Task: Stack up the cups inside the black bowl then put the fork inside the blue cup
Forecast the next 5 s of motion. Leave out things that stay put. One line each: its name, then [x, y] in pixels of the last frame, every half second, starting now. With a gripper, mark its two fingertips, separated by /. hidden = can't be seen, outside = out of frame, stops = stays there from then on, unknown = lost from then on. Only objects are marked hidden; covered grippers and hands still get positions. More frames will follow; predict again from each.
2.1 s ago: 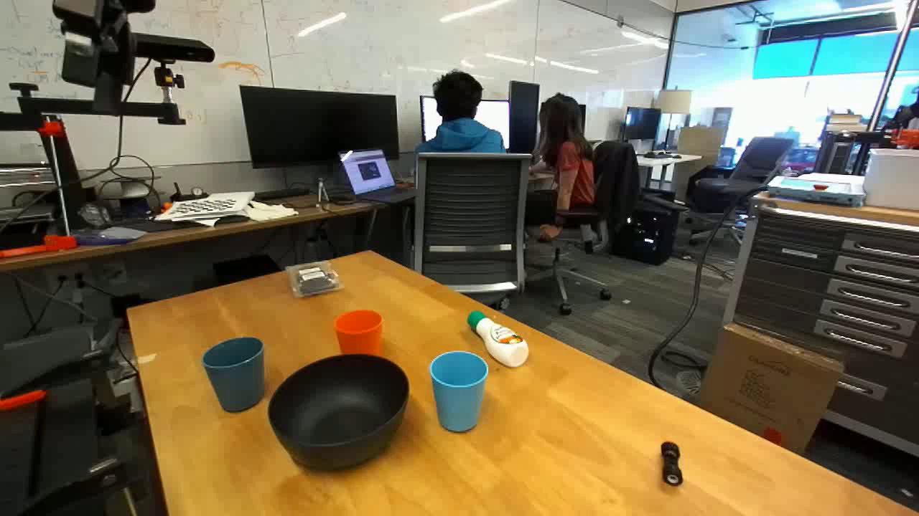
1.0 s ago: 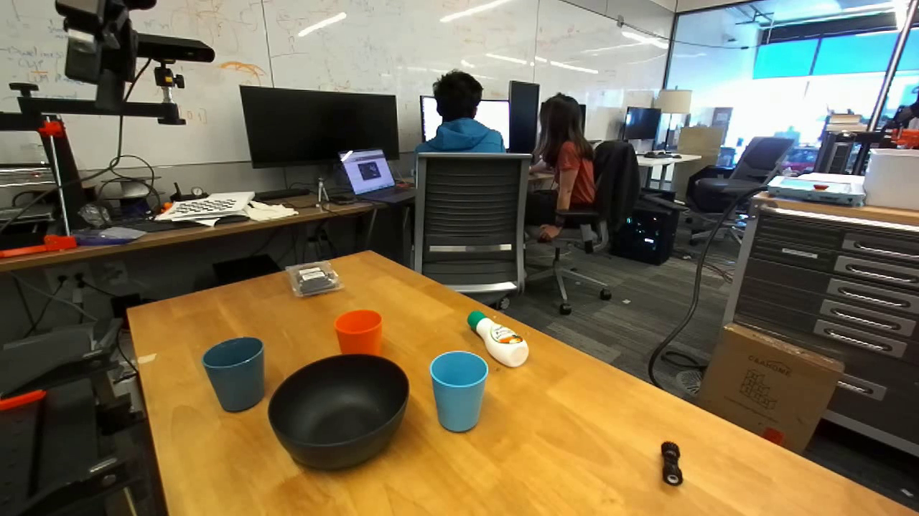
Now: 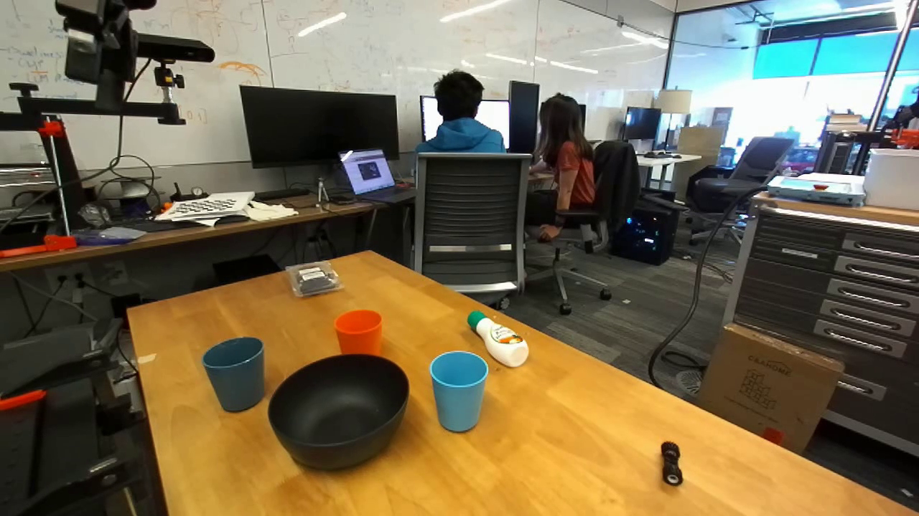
gripper: [85, 79]/[110, 109] [85, 79]/[110, 109] [107, 96]/[129, 123] [155, 138]/[181, 153] [185, 191]/[217, 188] [200, 229]/[231, 218] [198, 261]/[228, 247] [194, 289]/[225, 273] [205, 310]/[233, 293] [225, 322]/[251, 305] [230, 338]/[255, 321]

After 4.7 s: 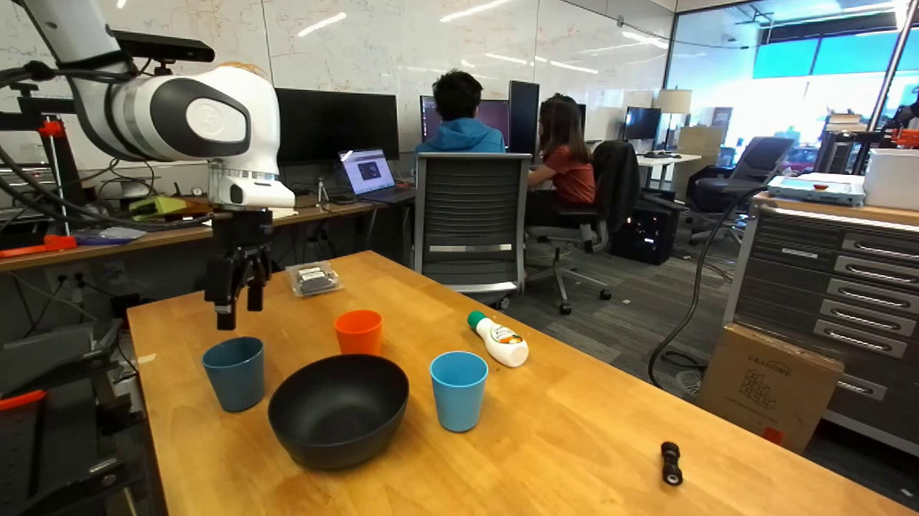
dark teal cup: [234, 374] [234, 374] [234, 374] [234, 374] [235, 371] [244, 350] [266, 310] [282, 287] [287, 303] [299, 326] [329, 345]
gripper: [230, 328]/[255, 310] [230, 341]/[254, 324] [229, 345]/[252, 329] [237, 350]/[246, 343] [242, 347]/[243, 346] [254, 326]/[255, 325] [278, 274]/[280, 273] [297, 259]/[299, 259] [302, 270]/[304, 269] [310, 300]/[312, 299] [347, 319]/[349, 318]

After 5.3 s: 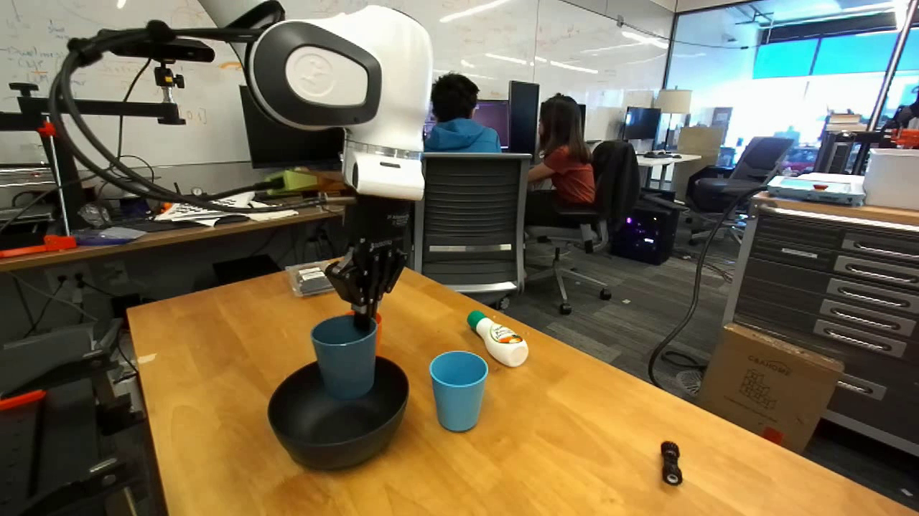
dark teal cup: [345, 355] [353, 378] [349, 398] stops
gripper: [363, 329]/[365, 327] [371, 352]/[373, 351] [362, 367]/[370, 363] [355, 347]/[385, 331] [333, 282]/[368, 268] [332, 270]/[362, 255] [333, 274]/[363, 257] [345, 293]/[372, 275] [360, 302]/[385, 284] [358, 317]/[383, 300] [359, 327]/[376, 315]

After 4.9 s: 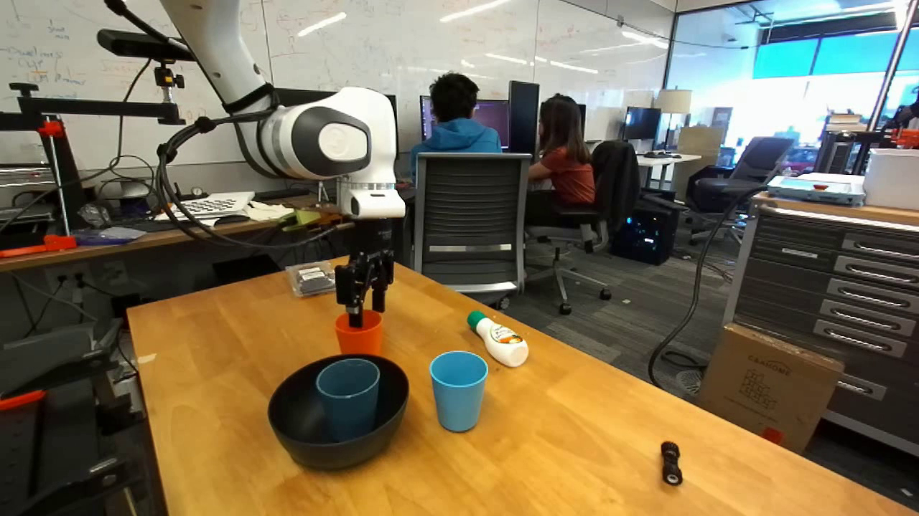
orange cup: [359, 337] [352, 342] [352, 336] [353, 330] [354, 288] [350, 280] [344, 299] [337, 323] [338, 346] [344, 369] [347, 386]
gripper: [358, 326]/[379, 311] [365, 324]/[371, 320] [367, 323]/[368, 322] [366, 312]/[367, 311] [366, 263]/[367, 262] [367, 242]/[369, 242] [354, 285]/[356, 284] [355, 298]/[357, 297] [357, 308]/[359, 307] [365, 316]/[367, 315] [356, 319]/[380, 308]

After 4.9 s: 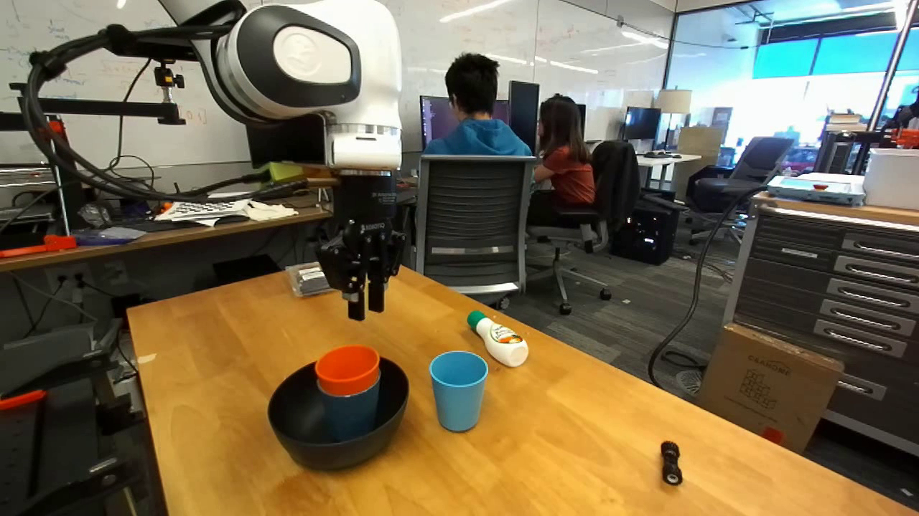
gripper: [359, 319]/[376, 312] [350, 310]/[392, 293] [360, 300]/[405, 284] [375, 318]/[422, 298] [397, 345]/[443, 322] [401, 352]/[446, 327] [399, 403]/[438, 372] [426, 403]/[462, 369] [422, 419]/[458, 384] [423, 427]/[454, 396] [436, 413]/[446, 403]

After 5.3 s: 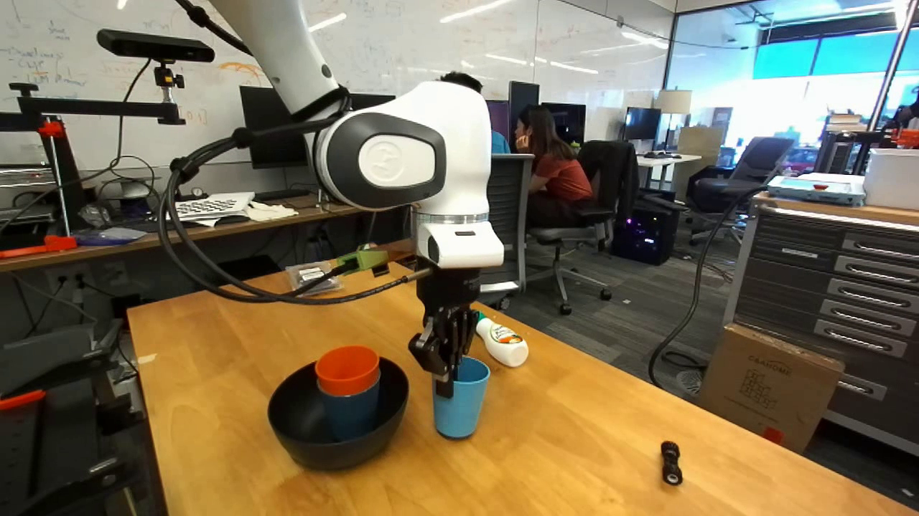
light blue cup: [459, 397] [458, 387] [437, 344] [393, 302] [370, 310] [351, 333] [345, 361] [345, 371] stops
gripper: [445, 397]/[448, 394] [446, 385]/[448, 383] [423, 342]/[425, 340] [380, 296]/[382, 295] [346, 291]/[348, 289] [335, 333]/[337, 331] [323, 356]/[332, 348] [323, 361]/[359, 331] [358, 370]/[424, 333] [390, 415]/[476, 380] [393, 487]/[491, 466]

